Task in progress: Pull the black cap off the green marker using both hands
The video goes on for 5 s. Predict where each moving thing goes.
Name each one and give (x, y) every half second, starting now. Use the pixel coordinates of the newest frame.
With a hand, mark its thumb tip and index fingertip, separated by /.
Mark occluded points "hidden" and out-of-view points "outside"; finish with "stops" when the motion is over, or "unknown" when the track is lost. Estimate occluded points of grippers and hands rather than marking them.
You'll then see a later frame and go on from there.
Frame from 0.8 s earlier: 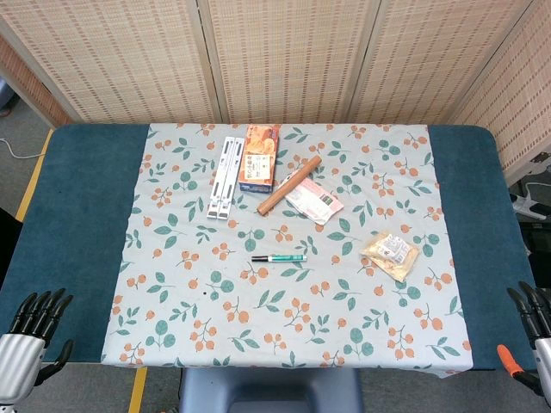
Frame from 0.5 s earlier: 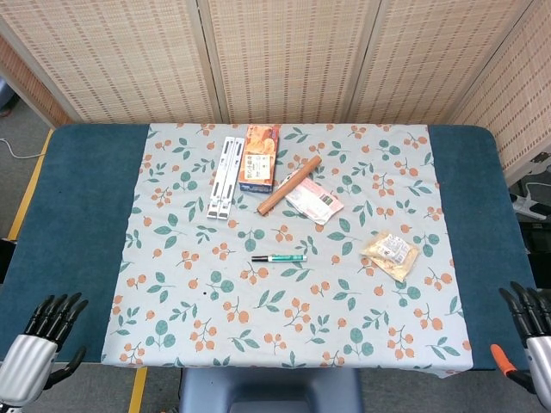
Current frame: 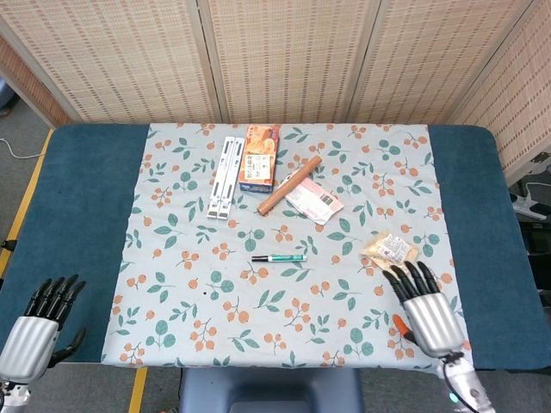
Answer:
green and white marker: (285, 258) (285, 258) (285, 258) (285, 259) (287, 264) (285, 266) (282, 268) (280, 273) (273, 276) (266, 277) (263, 279)
black marker cap: (259, 258) (259, 258) (259, 258) (259, 259) (261, 262) (259, 265) (255, 268) (253, 273) (245, 276) (239, 277) (236, 278)
left robot hand: (84, 329)/(84, 283) (75, 321)/(73, 276) (70, 319)/(66, 273) (65, 316)/(61, 270) (64, 316)/(59, 269) (67, 315)/(63, 269) (107, 300)/(108, 265) (173, 285)/(178, 261) (214, 287)/(217, 263) (231, 285)/(233, 268) (237, 286)/(238, 272)
right robot hand: (395, 317)/(384, 272) (313, 279)/(304, 249) (297, 271)/(290, 246) (288, 267)/(282, 245) (287, 270)/(282, 249) (286, 271)/(281, 252) (284, 274)/(279, 254) (284, 279)/(279, 258) (276, 281)/(272, 260) (270, 283)/(266, 261) (267, 284)/(263, 262)

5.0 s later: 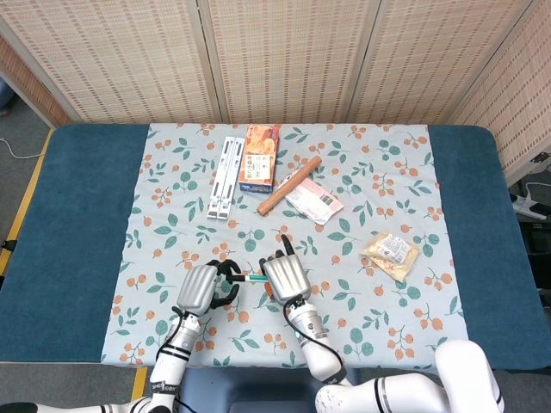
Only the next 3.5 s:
green and white marker: (263, 279) (263, 280) (261, 279) (260, 278) (279, 276) (292, 274) stops
left robot hand: (237, 286)/(238, 272) (237, 284)/(237, 274) (235, 281)/(235, 272) (232, 279)/(232, 268) (223, 280)/(228, 261) (212, 282)/(217, 253) (160, 303)/(160, 262) (95, 332)/(94, 284)
right robot hand: (267, 284)/(263, 262) (265, 285)/(261, 264) (266, 284)/(261, 264) (266, 284)/(262, 262) (282, 282)/(277, 260) (296, 283)/(288, 255) (367, 299)/(361, 259) (465, 321)/(467, 270)

